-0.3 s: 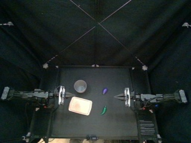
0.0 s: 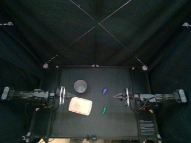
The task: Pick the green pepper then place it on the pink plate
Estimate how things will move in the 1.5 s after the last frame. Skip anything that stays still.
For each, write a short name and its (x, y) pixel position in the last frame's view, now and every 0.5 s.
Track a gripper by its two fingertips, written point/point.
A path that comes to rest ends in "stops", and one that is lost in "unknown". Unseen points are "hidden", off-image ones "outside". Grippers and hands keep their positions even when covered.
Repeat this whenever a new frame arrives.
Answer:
right gripper: (113, 96)/(113, 97) (109, 103)/(111, 106) (106, 107)/(108, 111) (104, 109)/(106, 112)

